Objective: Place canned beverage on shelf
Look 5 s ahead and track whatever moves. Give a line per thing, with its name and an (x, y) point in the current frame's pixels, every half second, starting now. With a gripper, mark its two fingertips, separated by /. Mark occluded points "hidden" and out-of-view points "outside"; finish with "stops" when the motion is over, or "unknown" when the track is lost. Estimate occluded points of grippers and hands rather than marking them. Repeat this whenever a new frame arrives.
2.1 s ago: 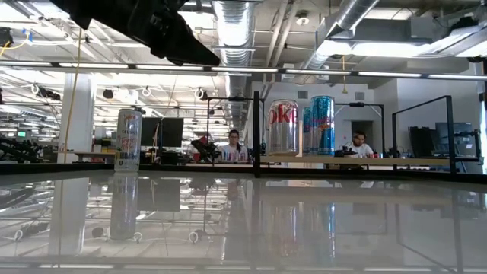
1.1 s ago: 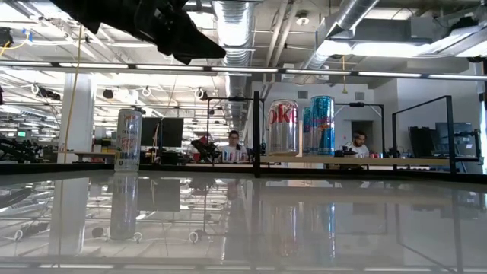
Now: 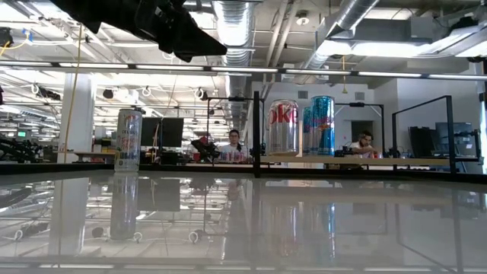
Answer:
white Celsius Peach Vibe can: hidden hidden hidden (430, 80) (372, 106) (363, 119) (353, 127) (353, 125) (354, 125) (359, 126) (360, 126)
robot's left gripper: (226, 51)/(226, 51) (226, 52)/(226, 52) (226, 52)/(226, 52) (221, 63)/(221, 63) (215, 74)/(215, 74) (215, 81)/(215, 81) stops
robot's right gripper: outside outside outside (445, 27)/(431, 42) (384, 74)/(381, 78) (368, 94)/(367, 96) (357, 105)/(357, 109) (358, 95)/(359, 100) (358, 99)/(359, 104) stops

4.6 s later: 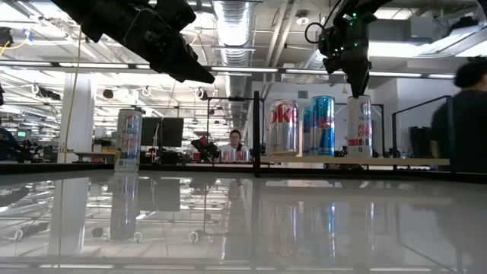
robot's left gripper: (213, 80)/(213, 80) (213, 80)/(213, 80) (214, 79)/(214, 79) (216, 73)/(216, 73) (215, 72)/(215, 72) (214, 73)/(214, 73) (214, 73)/(214, 73) (215, 64)/(215, 64) (215, 62)/(215, 62) (214, 60)/(214, 60) (216, 58)/(216, 58)
robot's right gripper: (357, 99)/(359, 104) (351, 96)/(354, 99) (368, 65)/(369, 72) (382, 97)/(382, 97) (375, 106)/(375, 106) (373, 106)/(373, 106) (358, 102)/(358, 102) (365, 101)/(365, 102) (459, 47)/(459, 48) outside outside

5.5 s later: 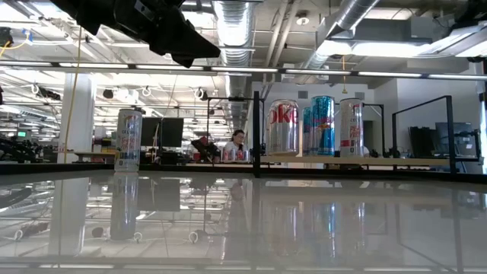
robot's left gripper: (219, 52)/(219, 52) (219, 52)/(219, 52) (219, 52)/(219, 52) (219, 53)/(219, 53) (222, 51)/(222, 51) (222, 47)/(222, 47) (212, 63)/(212, 63) (213, 59)/(213, 59) (220, 46)/(220, 46) (222, 41)/(222, 41) (217, 52)/(217, 52)

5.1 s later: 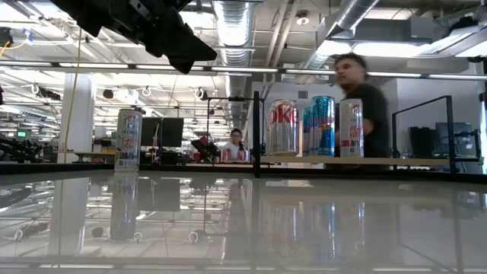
white Celsius Peach Vibe can: hidden hidden (465, 167) (438, 167) (405, 166) (386, 166) (386, 166) (386, 166) (379, 166) (362, 165) (341, 165)
robot's left gripper: (216, 54)/(216, 54) (214, 58)/(214, 58) (215, 56)/(215, 56) (214, 58)/(214, 58) (218, 50)/(218, 50) (238, 84)/(238, 84) (256, 119)/(256, 119) (259, 115)/(259, 115) (259, 113)/(259, 113) (265, 116)/(265, 116) (290, 183)/(290, 183)
robot's right gripper: outside outside outside (457, 144)/(457, 144) (397, 85)/(397, 85) (378, 123)/(379, 123) (370, 142)/(370, 142) (377, 135)/(377, 135) (371, 140)/(371, 140) (393, 130)/(393, 130) (375, 156)/(375, 156)

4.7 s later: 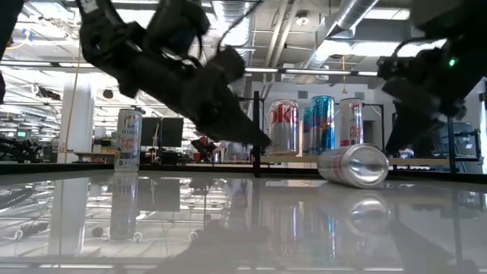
white Celsius Peach Vibe can: (353, 165) (333, 165) (324, 165) (323, 165) (331, 165) (332, 165) (322, 164) (323, 164) (319, 164) (314, 163) (308, 153)
robot's left gripper: (269, 143)/(269, 143) (293, 191)/(293, 191) (288, 195)/(288, 195) (282, 192)/(282, 192) (277, 182)/(277, 182) (296, 167)/(296, 167) (294, 172)/(294, 172) (294, 173)/(294, 173) (290, 178)/(290, 178) (289, 177)/(289, 177) (283, 152)/(283, 152)
robot's right gripper: (389, 151)/(389, 151) (366, 162)/(367, 162) (348, 149)/(348, 149) (350, 150)/(350, 150) (341, 162)/(341, 162) (338, 164)/(338, 164) (335, 164)/(336, 164) (335, 170)/(335, 170) (313, 182)/(313, 182) (310, 176)/(310, 176) (306, 165)/(306, 165)

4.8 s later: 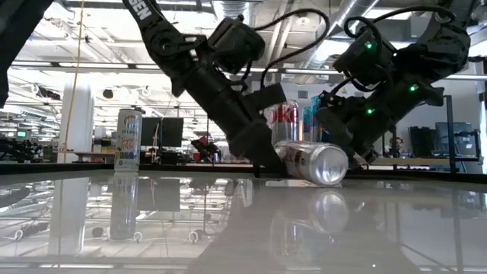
white Celsius Peach Vibe can: (311, 162) (305, 141) (304, 131) (304, 130) (304, 130) (304, 130) (304, 130) (304, 130) (304, 129) (304, 125) (303, 123)
robot's left gripper: (286, 169)/(286, 169) (281, 146)/(281, 146) (283, 128)/(283, 128) (282, 121)/(282, 121) (254, 92)/(254, 92) (267, 85)/(263, 82) (286, 60)/(289, 50) (313, 82)/(320, 71) (322, 97)/(328, 87) (318, 103)/(325, 96) (308, 100)/(325, 92)
robot's right gripper: (308, 174)/(308, 174) (301, 141)/(301, 141) (300, 131)/(300, 131) (302, 126)/(302, 127) (341, 101)/(341, 101) (366, 78)/(366, 78) (367, 80)/(367, 81) (371, 86)/(370, 86) (370, 89)/(370, 90) (369, 85)/(369, 86) (364, 83)/(364, 84)

